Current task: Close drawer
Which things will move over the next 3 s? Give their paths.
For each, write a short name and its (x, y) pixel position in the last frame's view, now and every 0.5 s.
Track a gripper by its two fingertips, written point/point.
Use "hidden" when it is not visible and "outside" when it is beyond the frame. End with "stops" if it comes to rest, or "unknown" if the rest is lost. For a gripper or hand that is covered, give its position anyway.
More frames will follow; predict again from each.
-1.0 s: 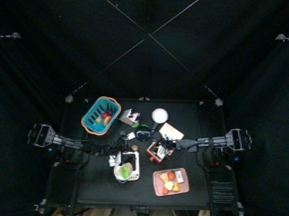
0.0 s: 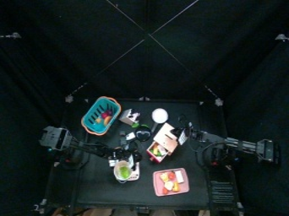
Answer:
red-fronted drawer with toy food: (158, 151) (158, 151) (158, 151) (158, 151) (160, 148) (164, 144) (166, 142)
left gripper: (140, 160)/(141, 158) (142, 161)/(143, 159) (145, 160)/(146, 158) (148, 159)/(149, 157) (152, 155)/(153, 153) (156, 151)/(157, 149) (158, 149)/(159, 147)
right gripper: (171, 133)/(171, 131) (179, 130)/(179, 128) (180, 131)/(180, 129) stops

